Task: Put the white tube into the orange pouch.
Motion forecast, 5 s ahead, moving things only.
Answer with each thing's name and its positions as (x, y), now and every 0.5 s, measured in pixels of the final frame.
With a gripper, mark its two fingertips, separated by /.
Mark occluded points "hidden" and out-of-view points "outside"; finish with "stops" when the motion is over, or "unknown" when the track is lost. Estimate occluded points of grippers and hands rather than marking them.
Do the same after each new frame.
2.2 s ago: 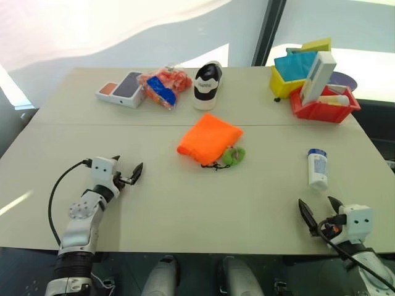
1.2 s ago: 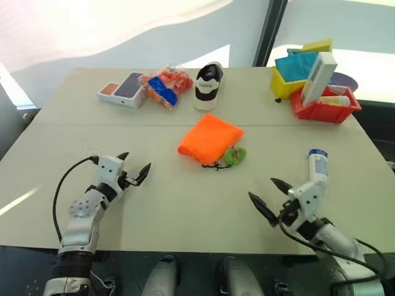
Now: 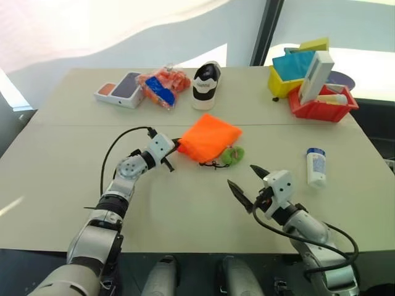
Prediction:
white tube with blue cap: (318, 169) (313, 166) (313, 166) (314, 164) (275, 170) (207, 183) (192, 180) (186, 165) (177, 159) (172, 162) (167, 161)
orange drawstring pouch: (209, 139) (189, 147) (178, 156) (178, 156) (179, 156) (179, 154) (179, 154) (178, 153) (173, 153) (171, 155) (169, 155)
green plush charm: (233, 156) (225, 156) (220, 159) (220, 159) (220, 159) (220, 159) (219, 159) (218, 158) (216, 159) (212, 159) (211, 159)
left gripper: (181, 138)/(180, 143) (163, 156)/(163, 160) (159, 173)/(161, 176) (163, 170)/(166, 173) (163, 169)/(166, 172) (162, 166)/(165, 169) (167, 167)/(170, 170) (173, 173)/(177, 175) (176, 177)/(178, 180) (167, 175)/(170, 176) (157, 170)/(160, 172)
right gripper: (227, 179)/(250, 165) (264, 161)/(292, 153) (295, 163)/(322, 163) (303, 165)/(325, 167) (268, 175)/(285, 170) (203, 192)/(216, 178) (189, 188)/(200, 174) (183, 172)/(195, 161) (176, 167)/(186, 156) (178, 175)/(188, 162) (178, 178)/(187, 169)

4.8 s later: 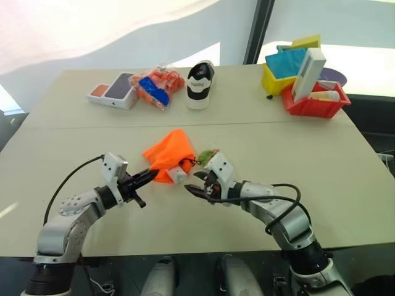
white tube with blue cap: (169, 165) (164, 157) hidden hidden hidden hidden hidden hidden hidden hidden hidden
orange drawstring pouch: (170, 155) (168, 155) (162, 160) (166, 161) (169, 159) (174, 158) (177, 158) stops
green plush charm: (210, 158) (212, 160) (201, 163) (202, 165) (218, 165) (239, 160) (248, 159) (252, 162) (248, 162) (248, 162) (245, 162)
left gripper: (156, 169)/(159, 170) (158, 173)/(161, 174) (136, 180)/(138, 182) (134, 170)/(147, 181) (139, 158)/(151, 172) (169, 155)/(177, 173) (185, 149)/(191, 169) (202, 146)/(206, 167) (209, 155)/(209, 175) (204, 163)/(203, 183) (204, 163)/(204, 182)
right gripper: (184, 186)/(193, 174) (169, 168)/(177, 162) (190, 182)/(199, 171) (192, 175)/(200, 166) (214, 171)/(217, 167) (236, 168)/(240, 163) (244, 167)/(248, 163) (248, 171)/(252, 166) (244, 171)/(248, 167) (243, 171)/(247, 166) (240, 170)/(244, 166)

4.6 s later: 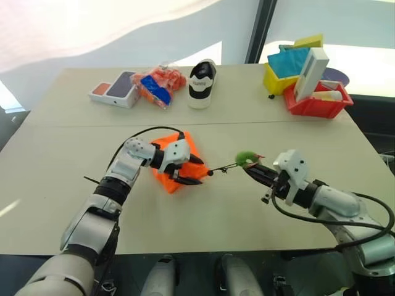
orange drawstring pouch: (178, 162) (178, 161) (178, 160) (178, 160) (178, 161) (178, 161) (178, 161) (177, 162) (175, 161) (170, 158) (172, 155)
green plush charm: (248, 160) (244, 162) (240, 164) (242, 173) (244, 175) (245, 176) (244, 176) (245, 174) (248, 172) (256, 170) (249, 175)
left gripper: (204, 163)/(203, 183) (204, 162)/(204, 182) (204, 161)/(205, 180) (207, 162)/(206, 182) (211, 165)/(209, 185) (215, 168)/(211, 188) (216, 172)/(213, 190) (213, 180)/(212, 186) (206, 180)/(205, 186) (187, 174)/(187, 183) (163, 141)/(173, 164)
right gripper: (243, 168)/(248, 164) (239, 171)/(243, 167) (235, 173)/(239, 169) (237, 182)/(242, 178) (239, 184)/(244, 179) (241, 185)/(245, 181) (241, 184)/(245, 180) (241, 183)/(245, 179) (244, 181)/(248, 176) (252, 178)/(259, 170) (243, 186)/(258, 168)

